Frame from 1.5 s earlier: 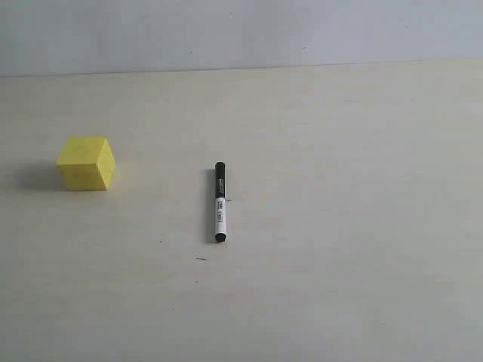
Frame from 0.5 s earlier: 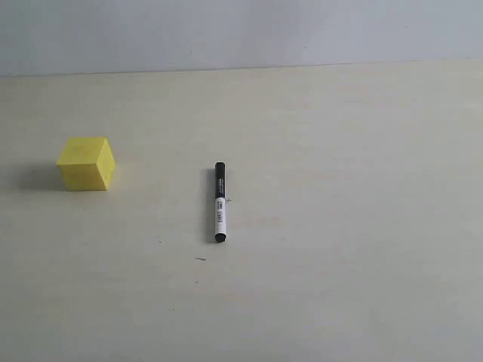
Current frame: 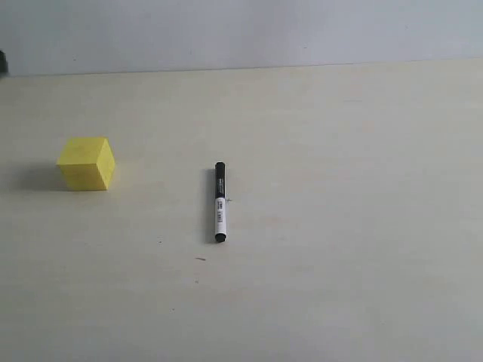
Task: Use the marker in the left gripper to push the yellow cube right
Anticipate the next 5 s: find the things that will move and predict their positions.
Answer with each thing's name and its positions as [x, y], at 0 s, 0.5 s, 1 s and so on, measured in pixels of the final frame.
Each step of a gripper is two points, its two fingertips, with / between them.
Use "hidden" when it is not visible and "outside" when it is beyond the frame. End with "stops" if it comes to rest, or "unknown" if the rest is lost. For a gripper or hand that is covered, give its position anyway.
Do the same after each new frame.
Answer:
black and white marker: [220, 202] [220, 202] [220, 202] [220, 202] [220, 202] [220, 202] [120, 127] hidden hidden [0, 132] [3, 151]
robot's left gripper: [8, 74]/[8, 74] [161, 164]/[162, 164] [196, 194]/[209, 195] [201, 205]/[227, 206] [206, 213]/[230, 215] [209, 220]/[226, 221] [159, 144]/[175, 150] outside outside outside outside

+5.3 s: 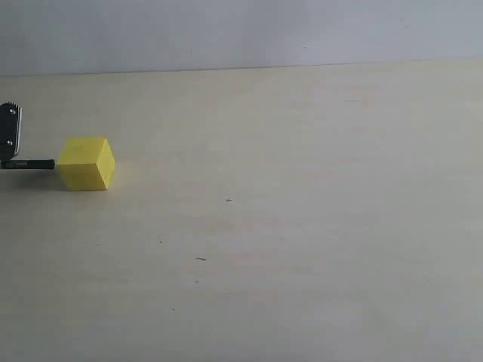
yellow cube: [86, 163] [116, 165] [130, 166] [152, 168] [183, 162] [207, 156] [215, 155] [217, 155] [217, 155] [217, 155] [262, 159]
black and white marker: [5, 164] [39, 161] [51, 162] [59, 176] [94, 175] [134, 161] [134, 154] [123, 154] [130, 154] [152, 157] [190, 158]
robot's left gripper: outside [35, 160]/[32, 172] [38, 159]/[37, 172] [50, 171]/[48, 183] [107, 169]/[105, 182] [92, 164]/[92, 176] [111, 156]/[111, 168] [113, 150]/[114, 162] [113, 158]/[114, 169] [142, 159]/[142, 170] [153, 166]/[153, 177]

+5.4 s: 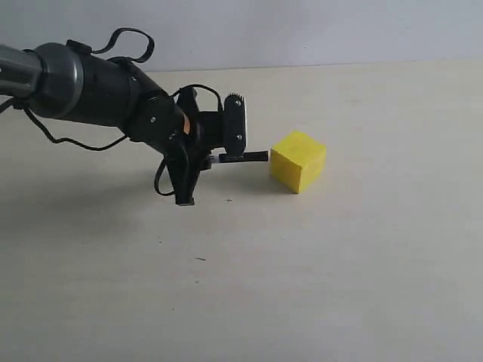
yellow cube: [298, 161] [301, 162] [322, 162] [339, 161] [347, 160] [347, 160] [355, 156] [359, 156] stops
black and white marker: [220, 158] [201, 167] [234, 172] [260, 172] [278, 169] [275, 164] [278, 164] [273, 170] [247, 166] [203, 147] [208, 140]
robot's left gripper: [205, 157]/[205, 169] [189, 168]/[189, 180] [230, 164]/[230, 176] [250, 168]/[250, 180] [236, 171]/[236, 183] [256, 163]/[257, 174] [257, 163]/[259, 174] [275, 171]/[276, 183] [234, 153]/[239, 165] [181, 157]/[192, 167] [199, 153]/[213, 157]

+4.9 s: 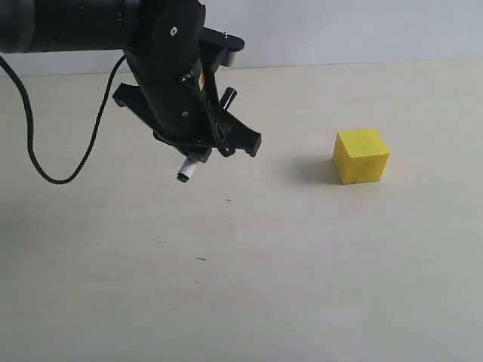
black and white marker: [207, 135] [214, 161] [220, 200] [223, 209] [224, 213] stops
robot's left gripper: [191, 152]/[205, 158] [204, 177]/[220, 177] [213, 220]/[228, 219] [218, 231]/[232, 230] [209, 231]/[241, 228] [220, 164]/[244, 166] [201, 150]/[201, 151] [145, 145]/[145, 145] [37, 67]/[37, 67] outside outside

